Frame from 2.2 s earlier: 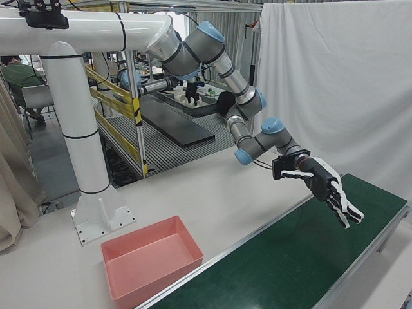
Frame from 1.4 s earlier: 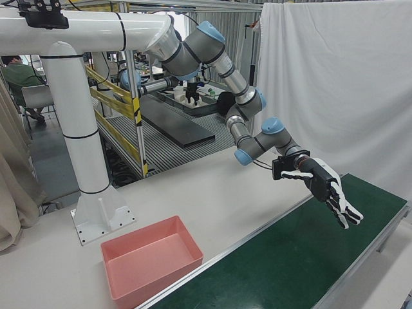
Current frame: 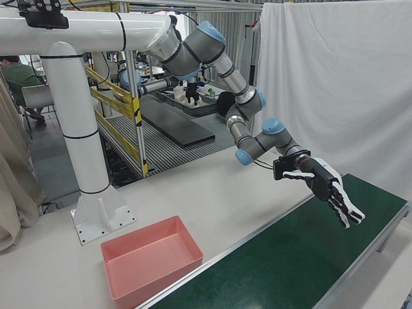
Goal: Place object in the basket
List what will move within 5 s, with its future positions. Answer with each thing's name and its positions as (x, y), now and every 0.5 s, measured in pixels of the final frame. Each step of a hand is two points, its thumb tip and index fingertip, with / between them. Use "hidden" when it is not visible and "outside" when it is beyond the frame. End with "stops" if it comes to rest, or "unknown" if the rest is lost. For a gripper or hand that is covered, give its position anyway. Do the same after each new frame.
clear plastic bottle with red cap: hidden hidden hidden hidden hidden (144, 308) (157, 306) (172, 304) (187, 302) (201, 299) (214, 295)
white and black robot hand: (283, 174)/(364, 217) (284, 174)/(364, 217) (284, 174)/(365, 216) (284, 173)/(365, 216) (284, 173)/(365, 216) (283, 174)/(364, 216) (282, 173)/(364, 215) (278, 175)/(360, 218) (270, 180)/(353, 224) (262, 186)/(345, 230) (255, 196)/(337, 244)

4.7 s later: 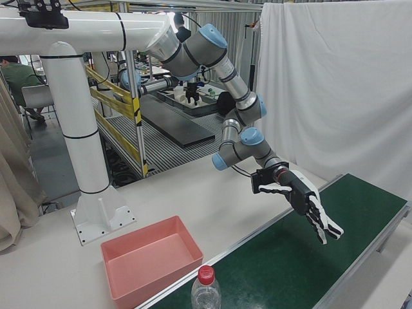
clear plastic bottle with red cap: (206, 299) (218, 293) (229, 287) (239, 280) (249, 272) (257, 267) (266, 262) (275, 257) (272, 244) (269, 231) (239, 207)
white and black robot hand: (259, 188)/(342, 232) (252, 201)/(335, 250) (245, 213)/(327, 267) (241, 220)/(322, 277) (240, 223)/(319, 284) (241, 228)/(320, 290) (241, 234)/(321, 296) (242, 239)/(321, 302) (246, 229)/(297, 270) (251, 219)/(273, 237) (222, 199)/(232, 207)

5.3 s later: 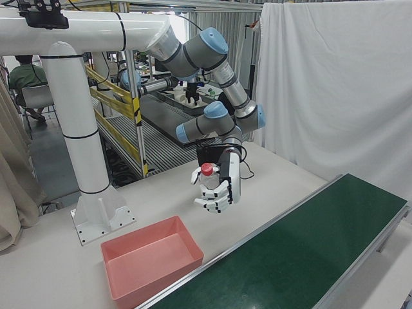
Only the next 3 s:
clear plastic bottle with red cap: (210, 188) (184, 199) (168, 208) (164, 215) (169, 229) (174, 243) (174, 243)
white and black robot hand: (192, 182)/(201, 188) (167, 192)/(173, 201) (148, 198)/(155, 209) (141, 196)/(150, 212) (143, 185)/(150, 218) (145, 174)/(151, 222) (151, 163)/(158, 211)

